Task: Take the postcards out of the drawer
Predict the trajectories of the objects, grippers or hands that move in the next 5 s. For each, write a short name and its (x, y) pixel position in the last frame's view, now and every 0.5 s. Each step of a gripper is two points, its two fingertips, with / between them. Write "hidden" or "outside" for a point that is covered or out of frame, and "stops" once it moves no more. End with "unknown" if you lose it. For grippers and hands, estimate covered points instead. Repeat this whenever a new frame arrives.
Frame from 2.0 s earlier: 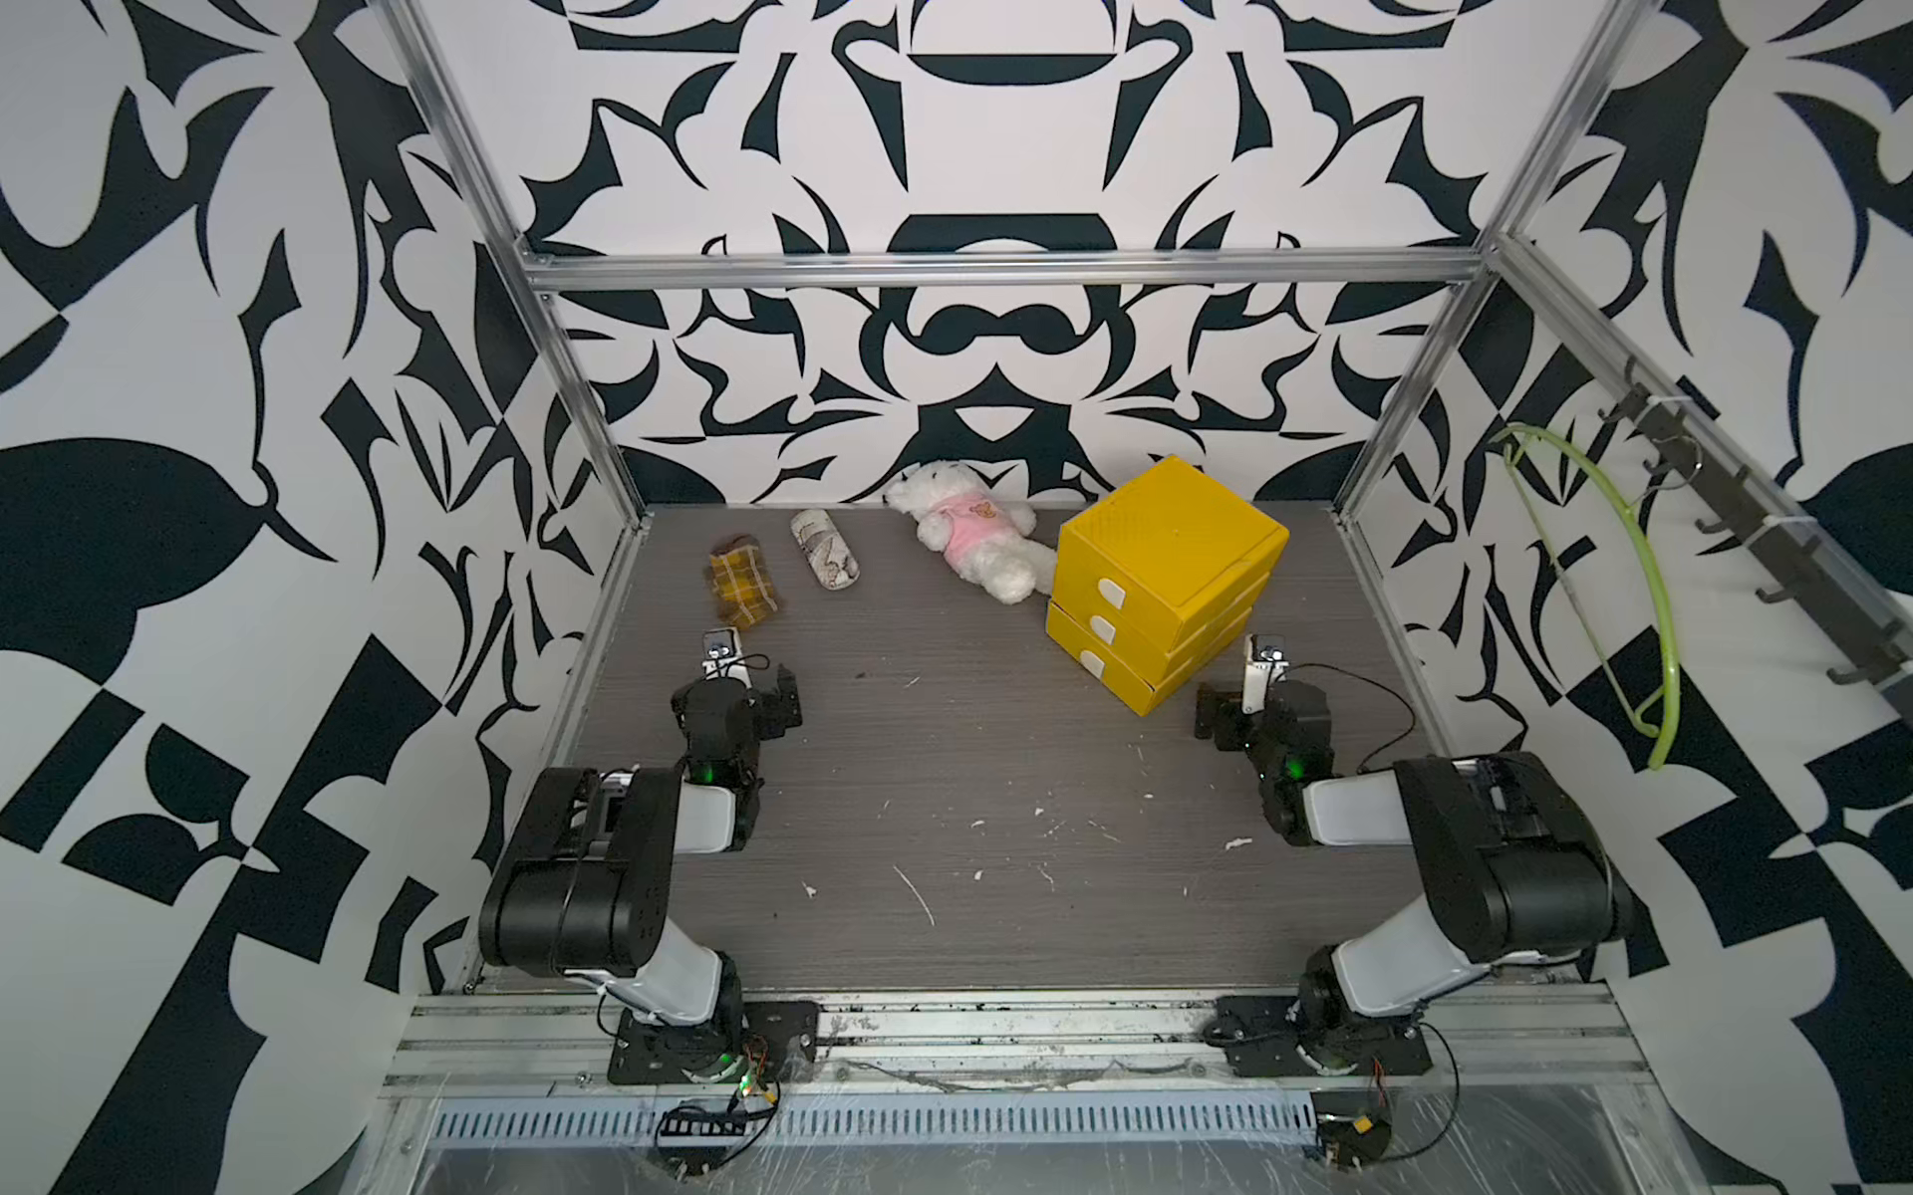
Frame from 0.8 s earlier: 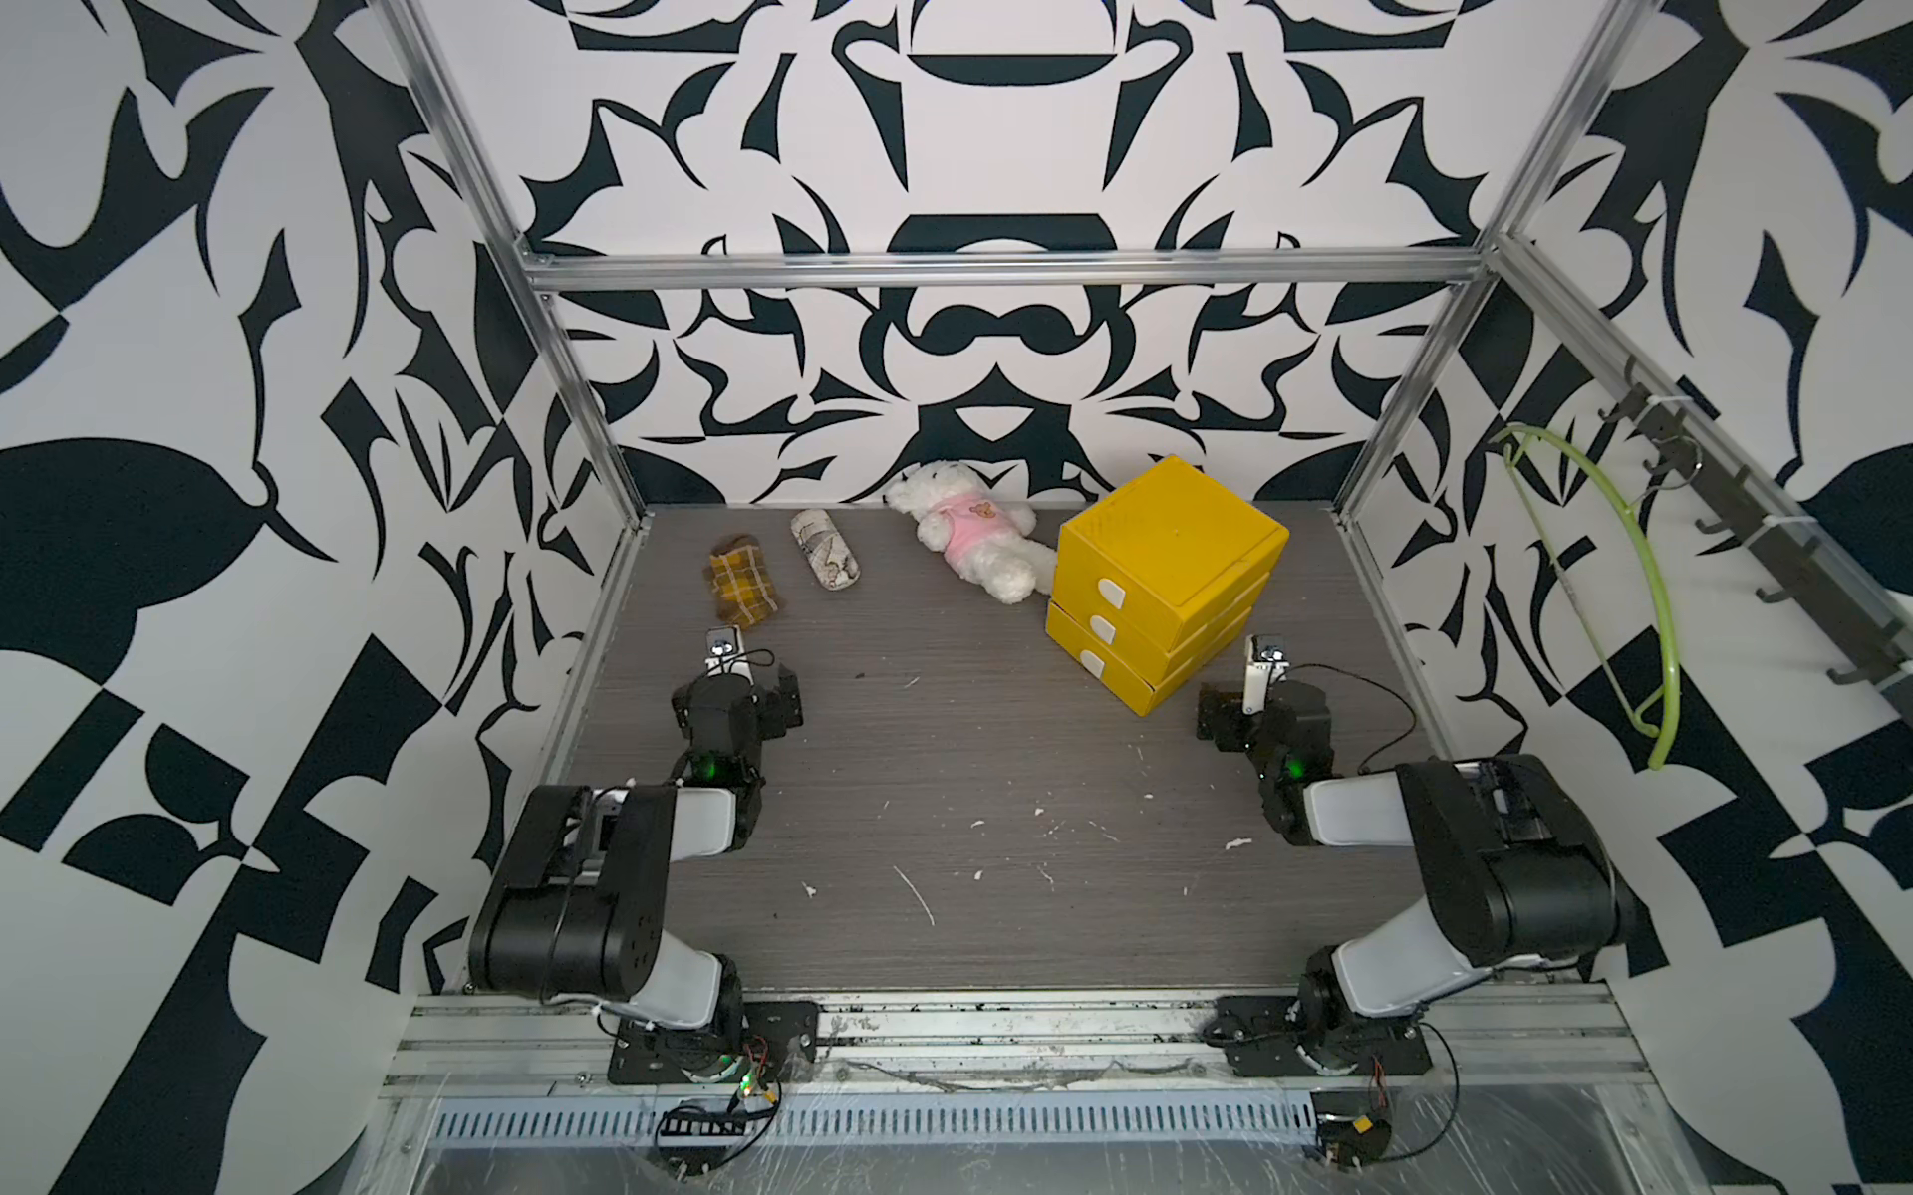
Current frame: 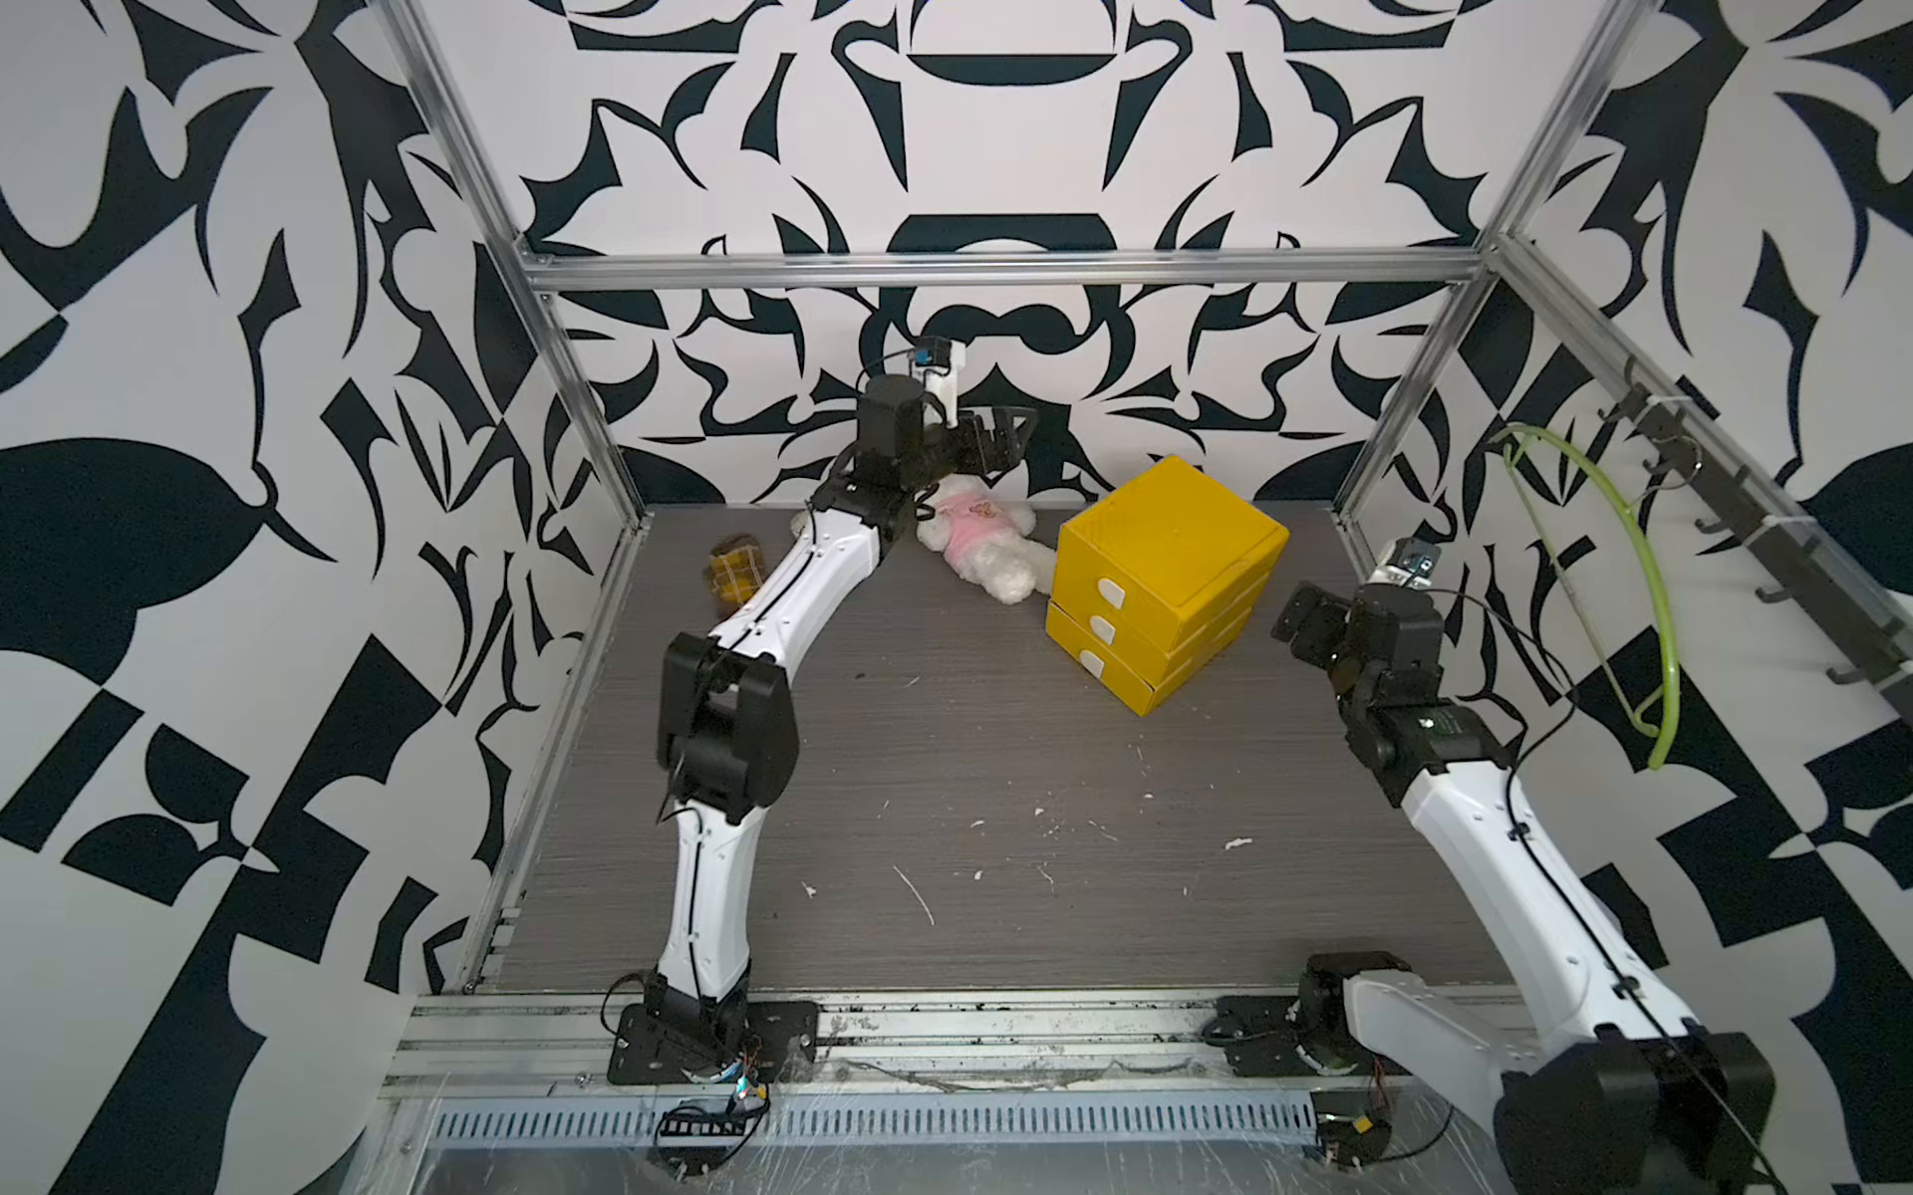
yellow drawer cabinet: (1166, 583) (1166, 583) (1163, 583) (1166, 602) (1175, 624) (1097, 633) (1037, 636) (1027, 638) (1022, 639) (1013, 641) (971, 648)
yellow drawer with white handle: (1172, 553) (1172, 553) (1166, 553) (1174, 572) (1184, 595) (1103, 603) (1040, 606) (1030, 608) (1025, 609) (1017, 612) (971, 621)
white teddy bear in pink shirt: (971, 529) (971, 529) (971, 529) (969, 529) (956, 523) (936, 520) (903, 523) stops
robot's left gripper: (969, 413)/(1029, 412) (1040, 480)/(1077, 461) (1084, 511)/(1117, 489) (1090, 571)/(1122, 549) (1095, 630)/(1128, 608) (1020, 654)/(1060, 634) (975, 682)/(1026, 664) (893, 551)/(952, 537) (940, 533)/(990, 523) (938, 573)/(983, 564) (883, 604)/(937, 596)
robot's right gripper: (1302, 590)/(1387, 625) (1288, 519)/(1348, 563) (1256, 514)/(1302, 555) (1241, 515)/(1283, 552) (1209, 533)/(1255, 563) (1115, 544)/(1161, 560) (1034, 520)/(1079, 531) (1106, 554)/(1165, 563) (1109, 619)/(1161, 633) (1074, 601)/(1119, 617) (1015, 561)/(1055, 574)

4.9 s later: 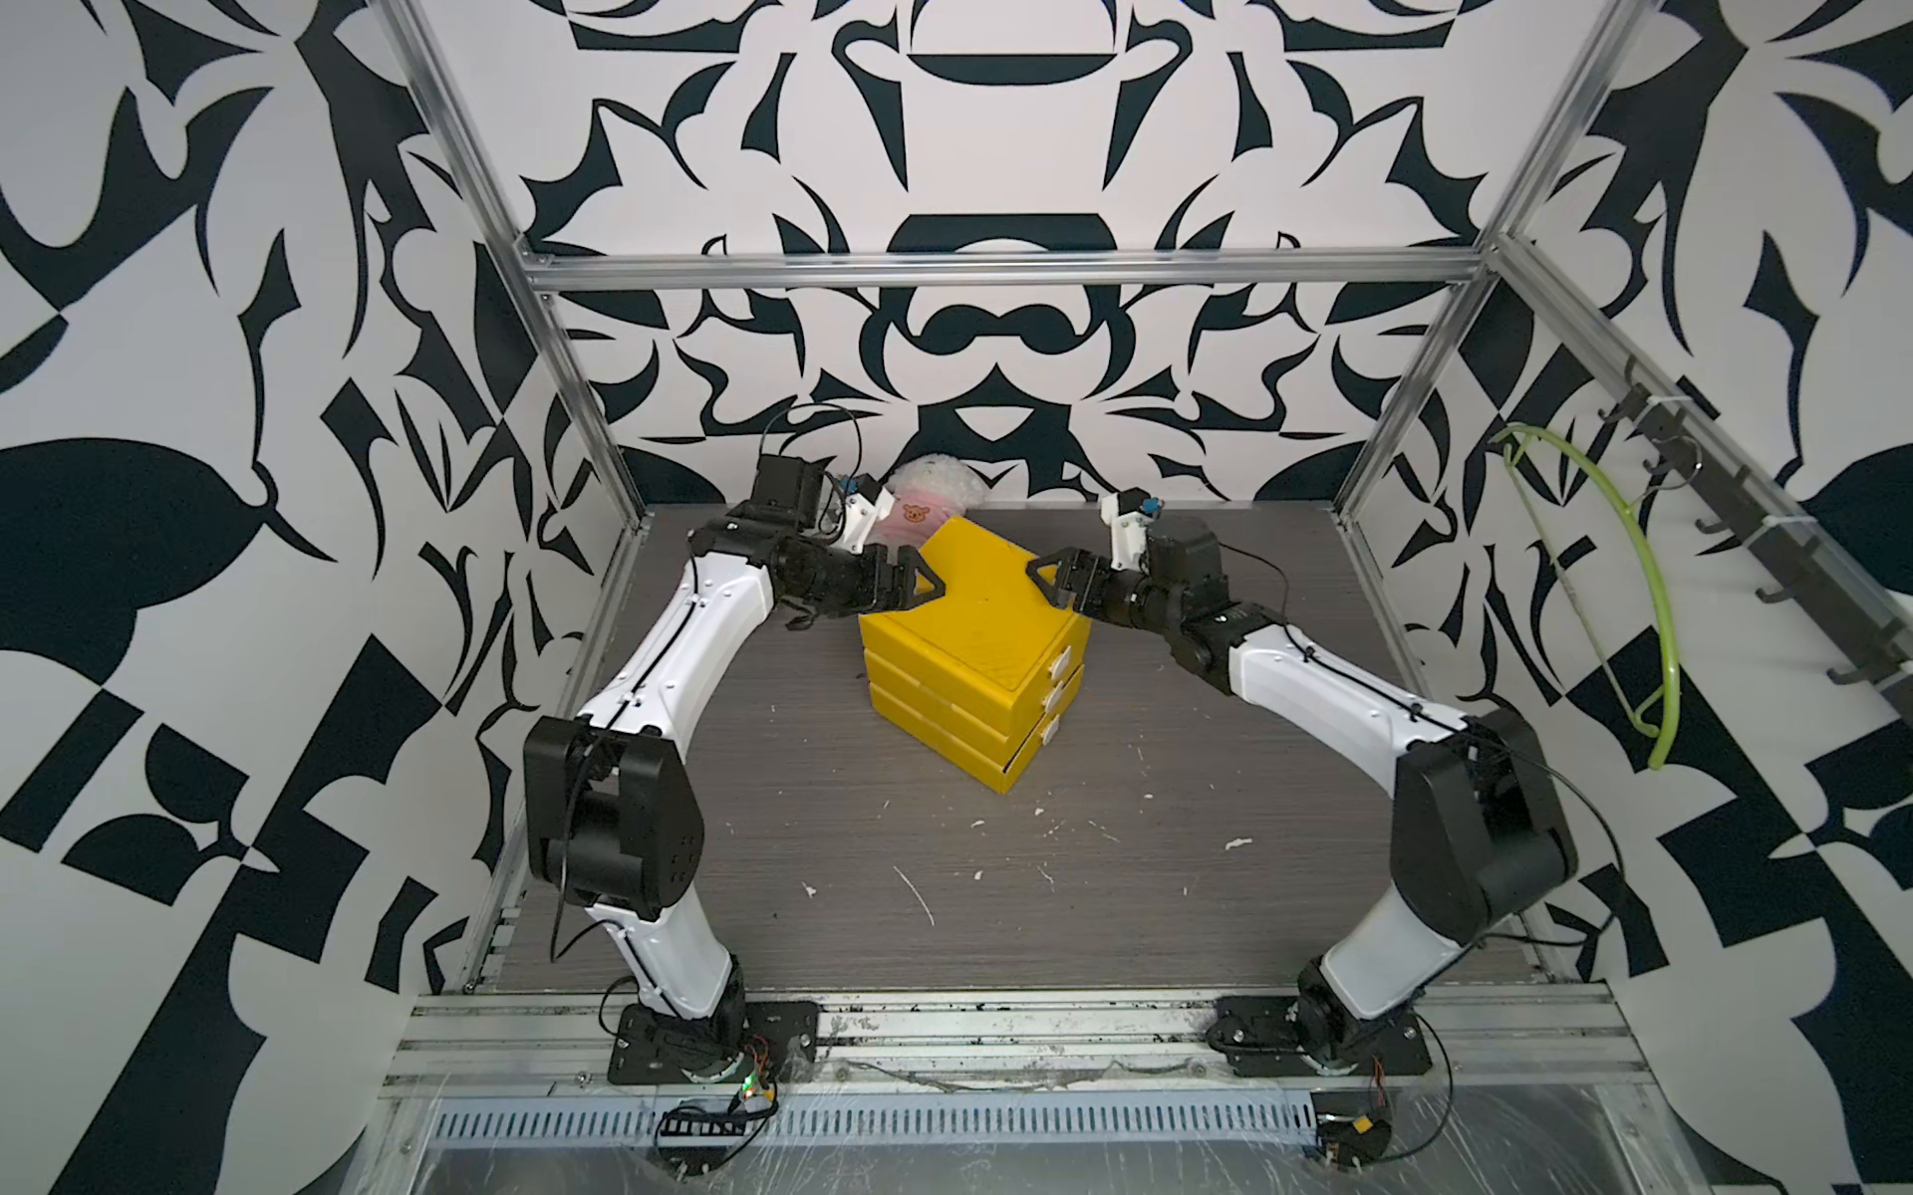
robot's right gripper: (1026, 569)/(1067, 582) (1034, 560)/(1079, 571) (1095, 622)/(1135, 638) (1076, 634)/(1097, 655) (1063, 644)/(1073, 666) (1060, 636)/(1061, 658) (1056, 637)/(1054, 656) (1052, 642)/(1050, 655) (1073, 647)/(1071, 660) (1097, 667)/(1098, 681) (1100, 660)/(1103, 681)

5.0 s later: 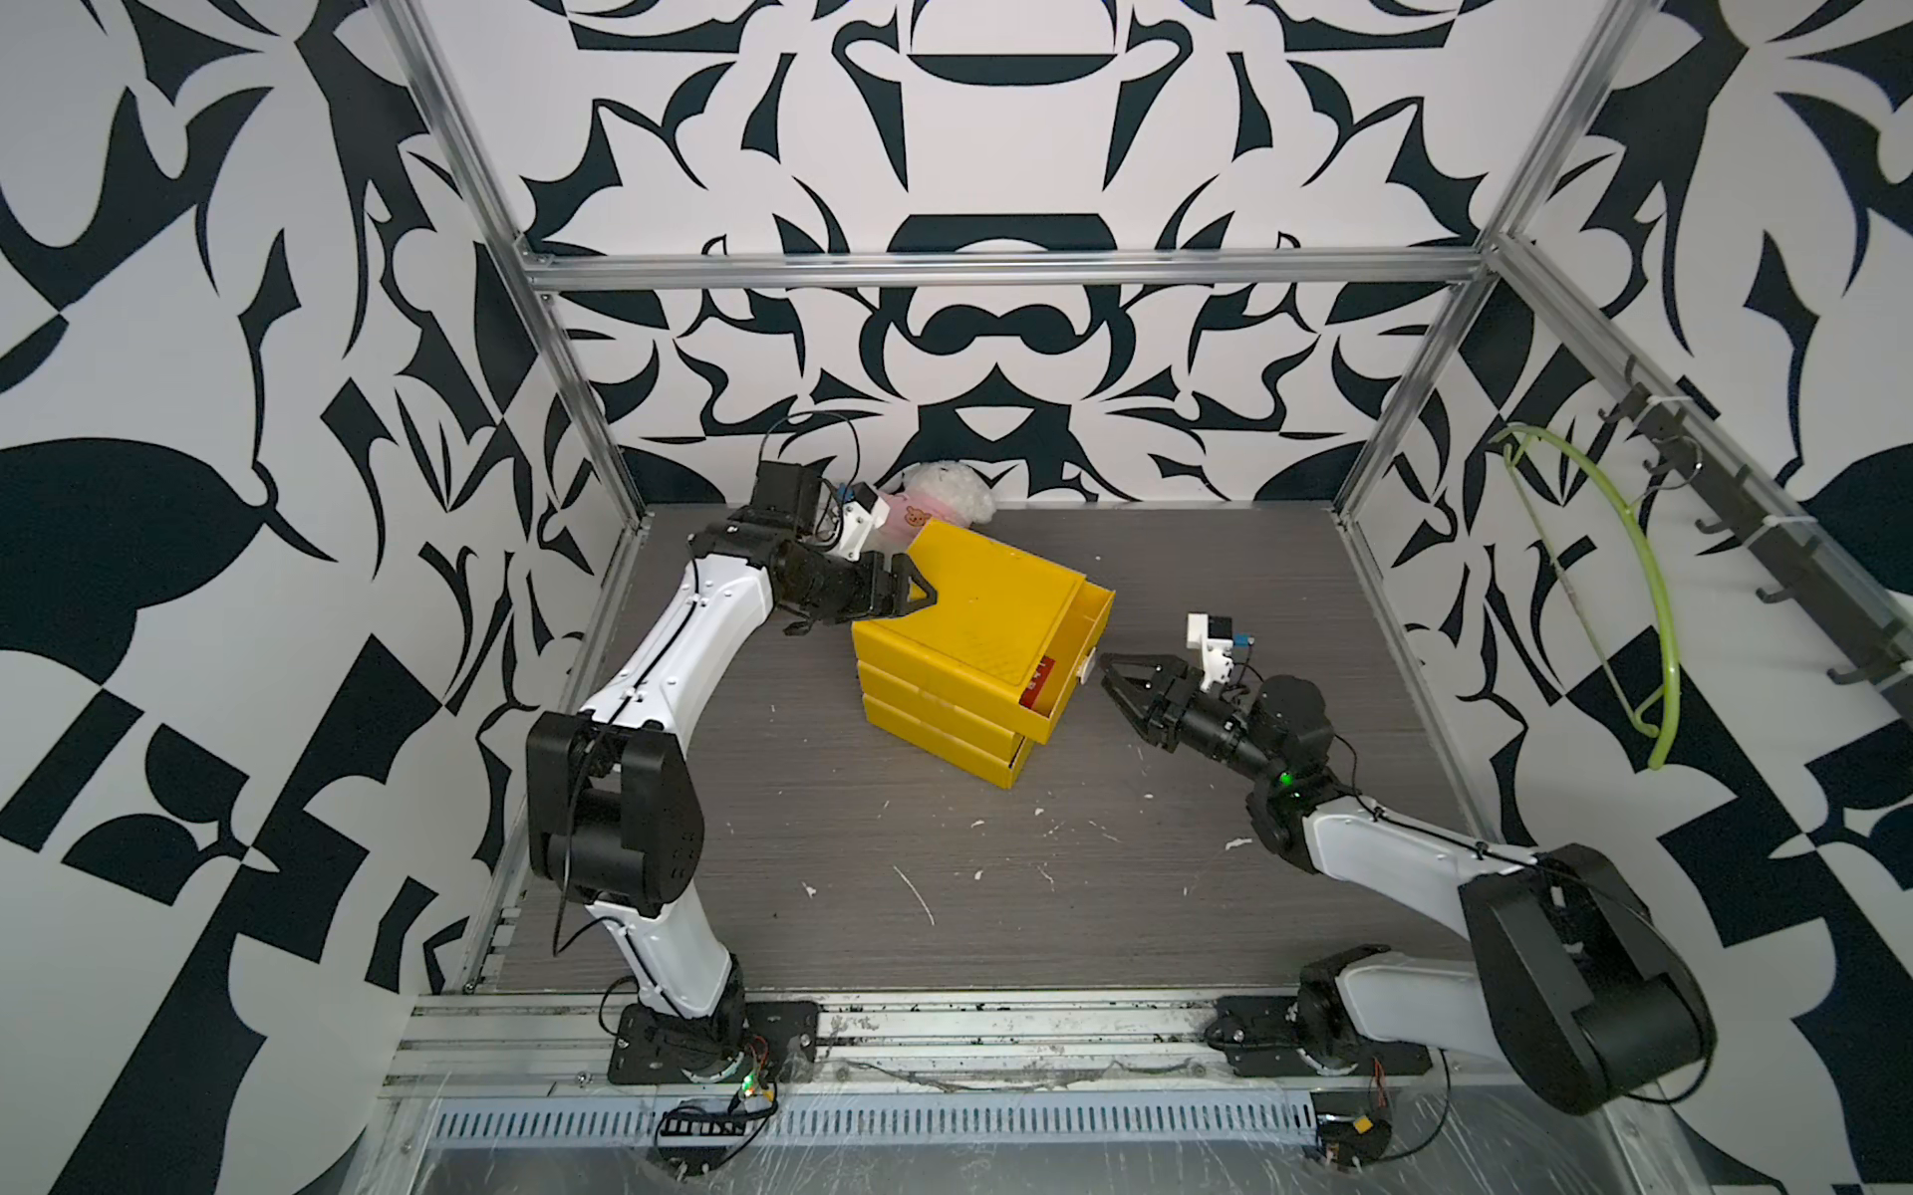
yellow drawer with white handle: (1001, 636) (1001, 636) (1001, 636) (1001, 636) (1032, 649) (1052, 660) (1058, 663) stops
red postcard with white text: (1004, 666) (1004, 666) (1004, 666) (1004, 666) (1033, 679) (1054, 690) stops
robot's left gripper: (886, 607)/(935, 600) (886, 607)/(935, 600) (886, 607)/(935, 600) (886, 607)/(935, 600) (888, 606)/(937, 600) (888, 607)/(937, 600) (888, 606)/(937, 600) (863, 598)/(928, 589) (839, 642)/(900, 607) (893, 644)/(938, 597) (897, 595)/(943, 552)
robot's right gripper: (1100, 660)/(1103, 681) (1086, 660)/(1088, 679) (1083, 656)/(1086, 674) (1085, 656)/(1087, 669) (1121, 672)/(1126, 685) (1155, 684)/(1159, 698) (1156, 690)/(1172, 716) (1171, 614)/(1207, 628) (1088, 609)/(1121, 603) (1078, 626)/(1107, 614) (1086, 660)/(1124, 643)

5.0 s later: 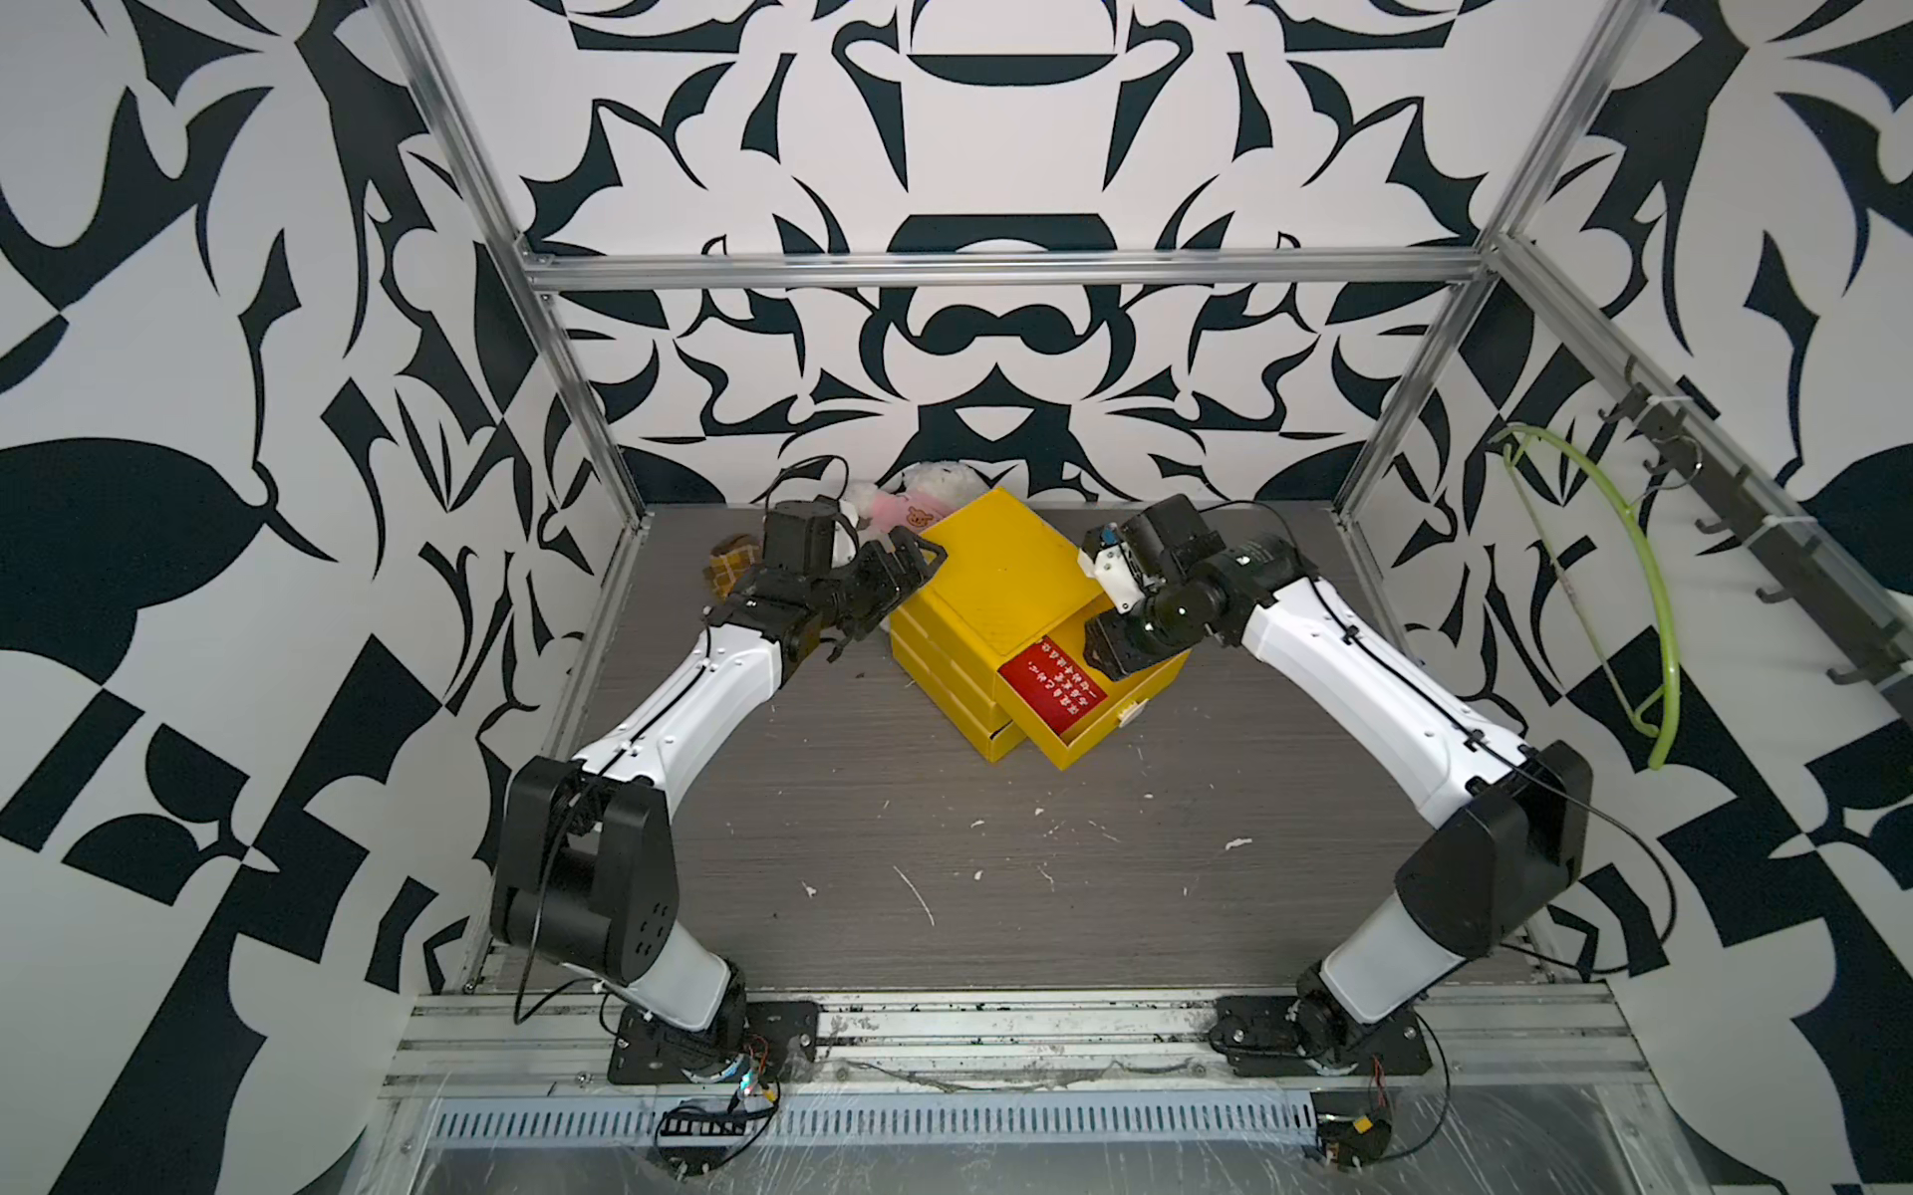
yellow drawer with white handle: (1070, 657) (1070, 657) (1068, 657) (1054, 662) (1037, 668) stops
red postcard with white text: (1052, 684) (1052, 684) (1047, 686) (1028, 692) (1008, 695) (1002, 696) (999, 694) (995, 693) (996, 691) (1001, 690) (1025, 687)
robot's right gripper: (1086, 660)/(1124, 643) (1055, 656)/(1097, 639) (1032, 667)/(1072, 652) (1009, 665)/(1045, 658) (1002, 665)/(1030, 666) (1005, 656)/(1026, 661) (1005, 656)/(1026, 660) (1011, 660)/(1014, 660) (1015, 658)/(1018, 658) (1026, 652)/(1028, 653) (1060, 651)/(1062, 652)

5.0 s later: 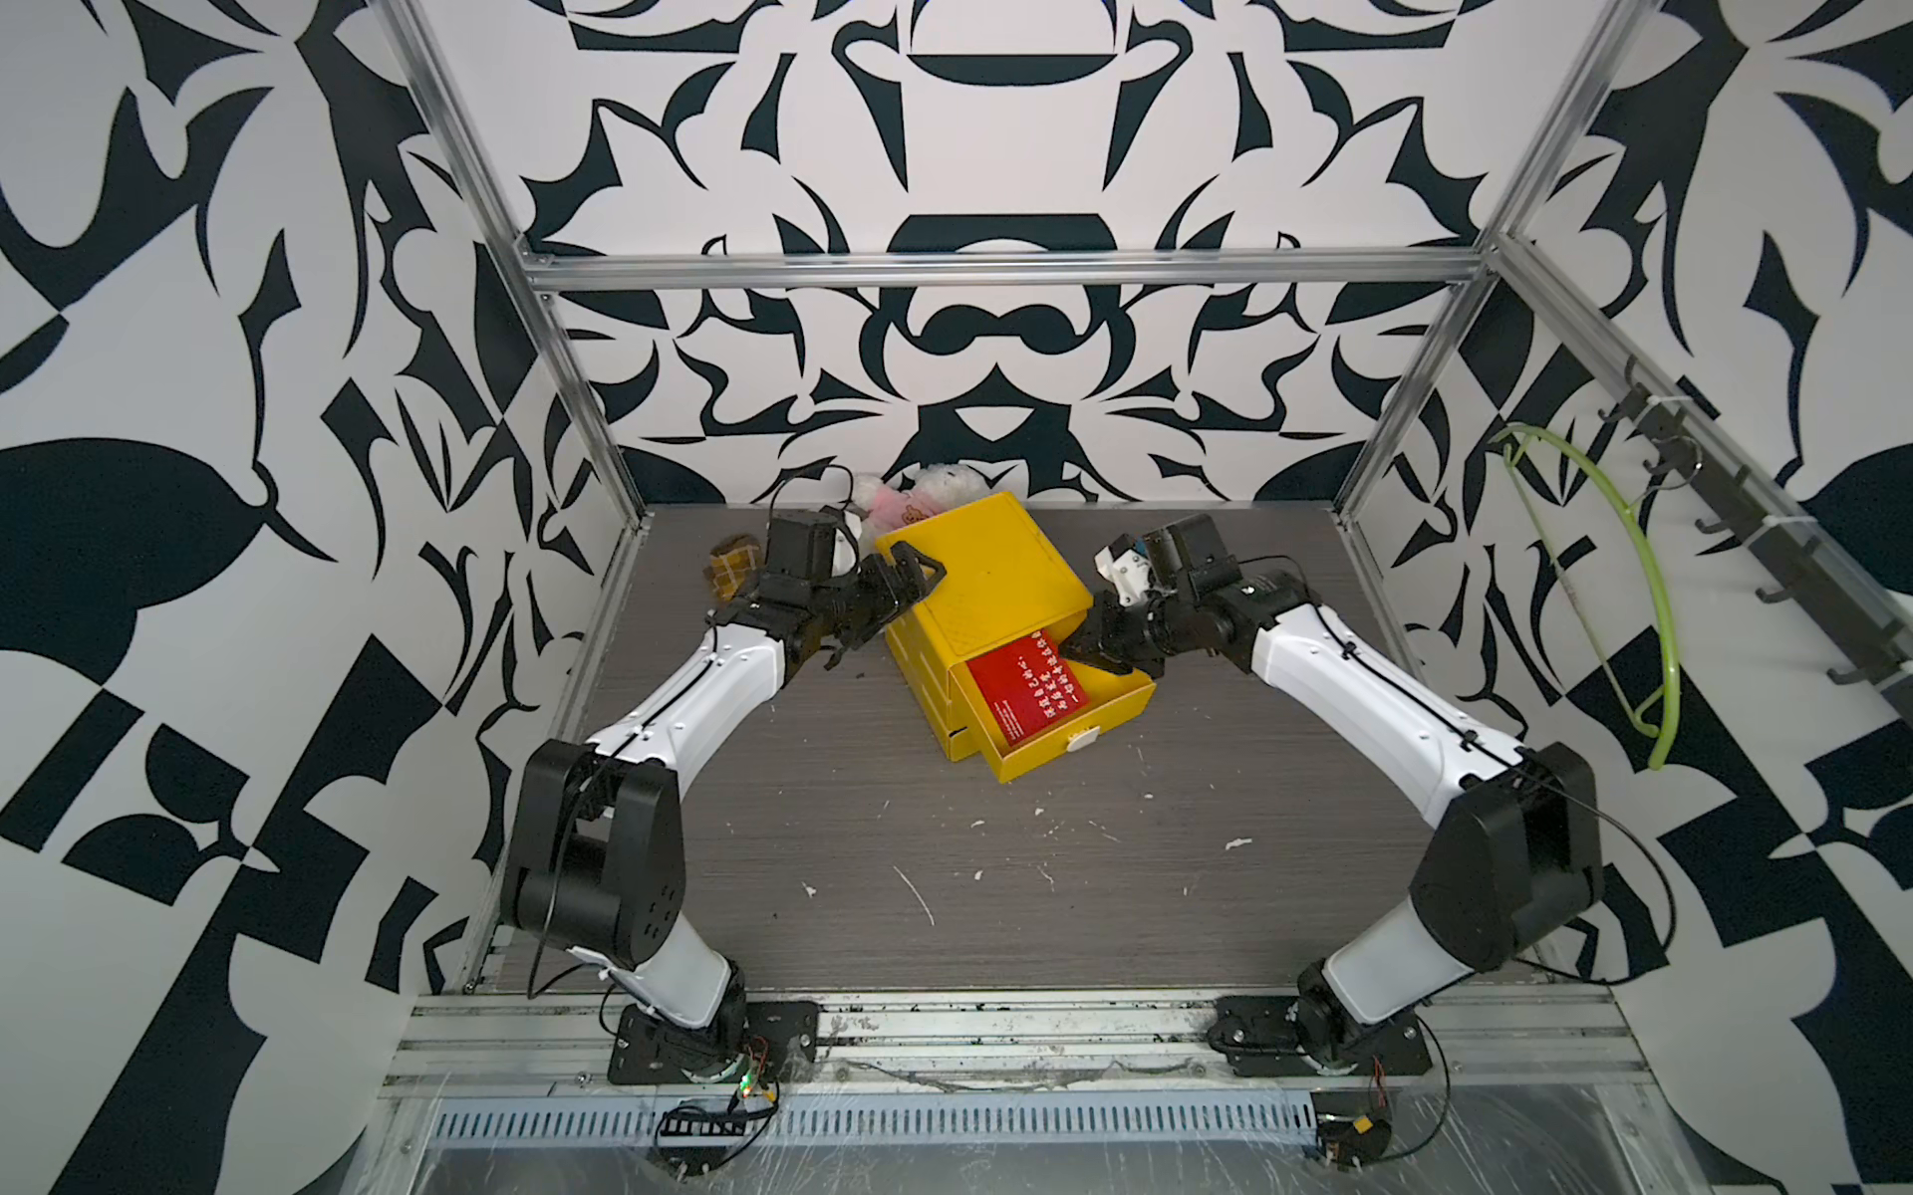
yellow drawer with white handle: (1040, 669) (1040, 669) (1040, 669) (1040, 669) (1030, 671) (1008, 675) stops
red postcard with white text: (1025, 687) (1025, 685) (1013, 694) (1010, 696) (998, 696) (974, 695) stops
robot's right gripper: (1060, 651)/(1062, 652) (1058, 642)/(1061, 643) (1029, 644)/(1043, 651) (1023, 657)/(1050, 660) (997, 673)/(1039, 664) (967, 669)/(1002, 671) (968, 652)/(992, 662) (975, 658)/(997, 666) (980, 665)/(993, 668) (987, 663)/(990, 663) (1006, 648)/(1008, 649)

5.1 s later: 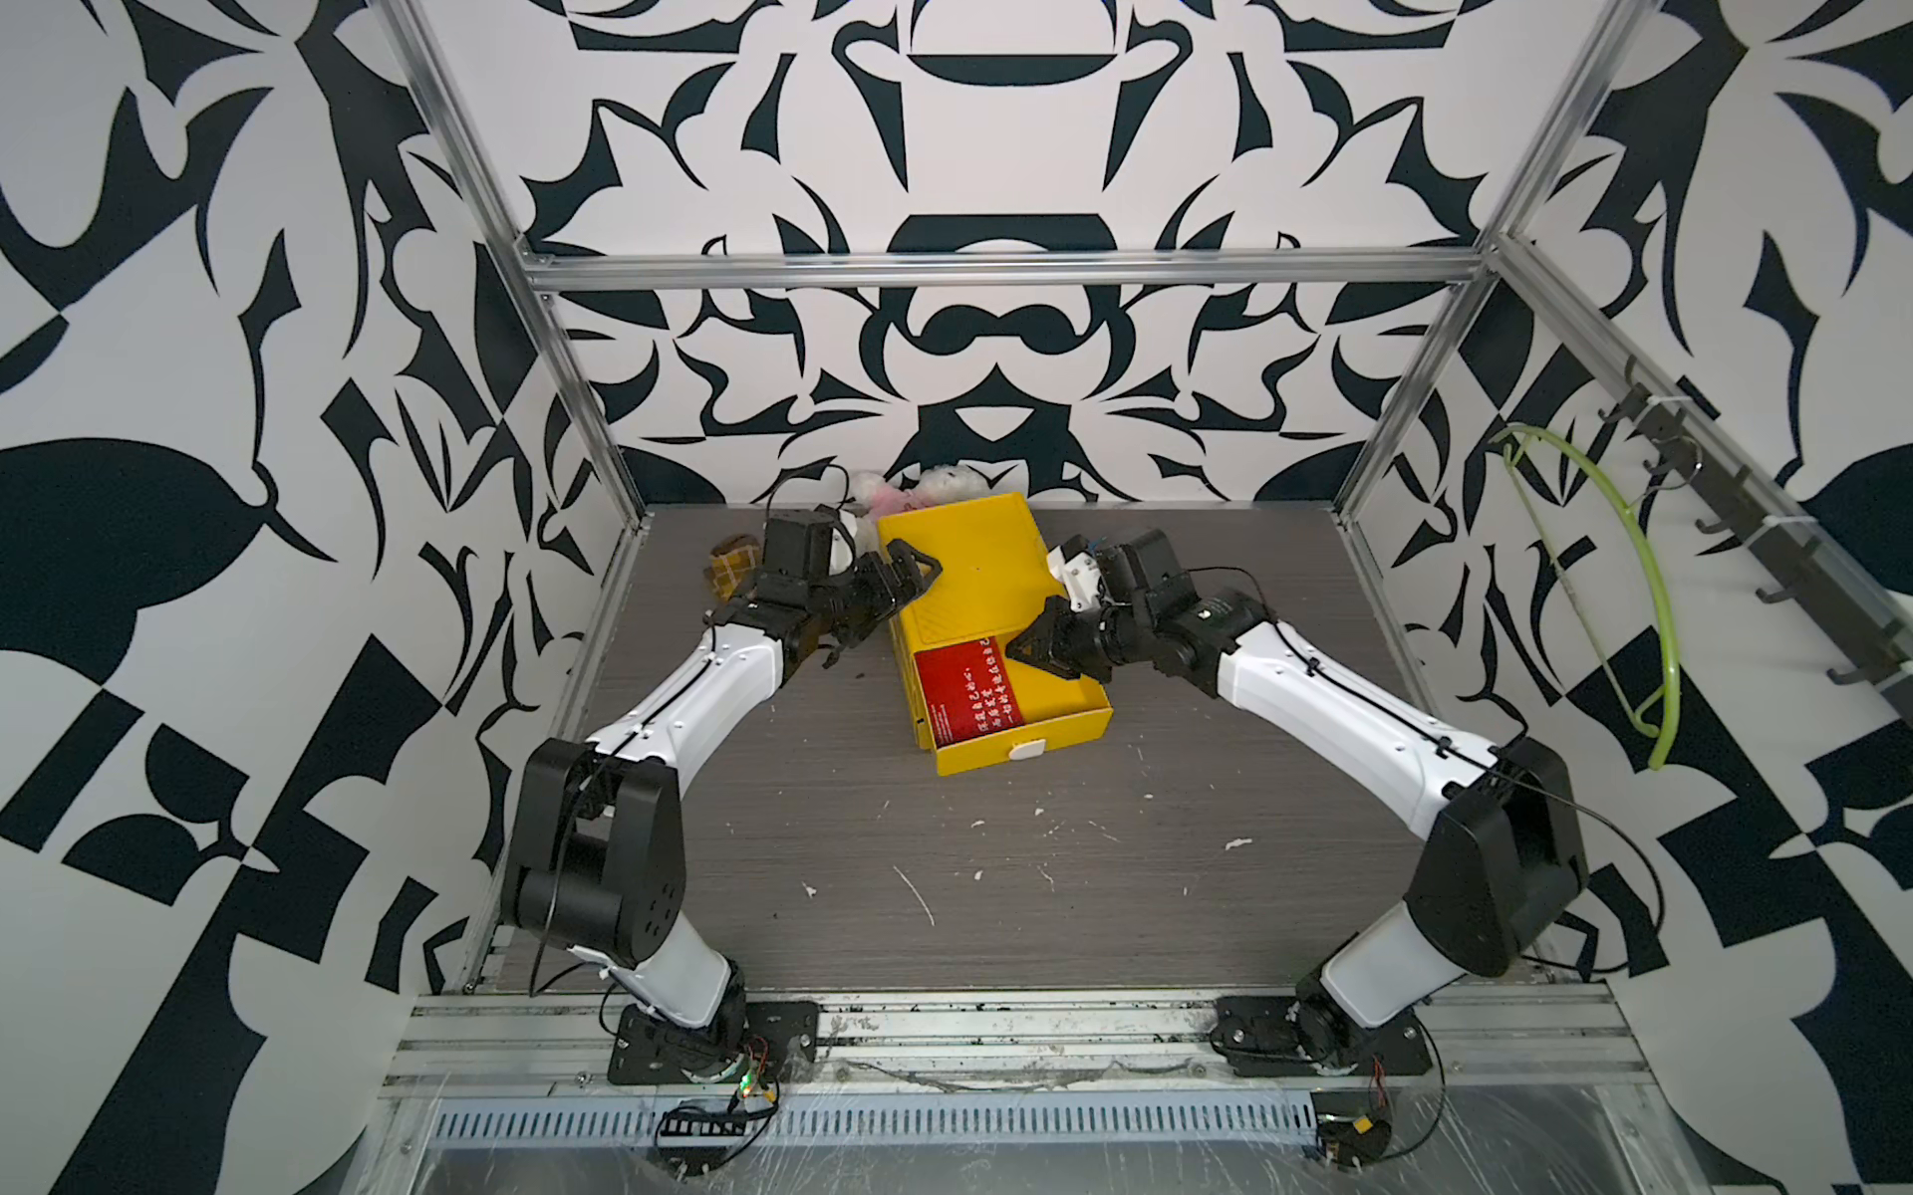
red postcard with white text: (968, 690) (965, 690) (948, 678) (950, 672) (951, 673) (956, 672) (966, 667) (995, 659) (1052, 586) (1128, 543) (1158, 613)
robot's right gripper: (1007, 651)/(1009, 653) (980, 662)/(1016, 667) (952, 661)/(986, 666) (947, 643)/(968, 653) (959, 657)/(970, 662) (973, 652)/(976, 653) (982, 636)/(984, 639) (1019, 631)/(1021, 633) (1063, 585)/(1064, 588) (1143, 533)/(1144, 535) (1166, 603)/(1168, 604)

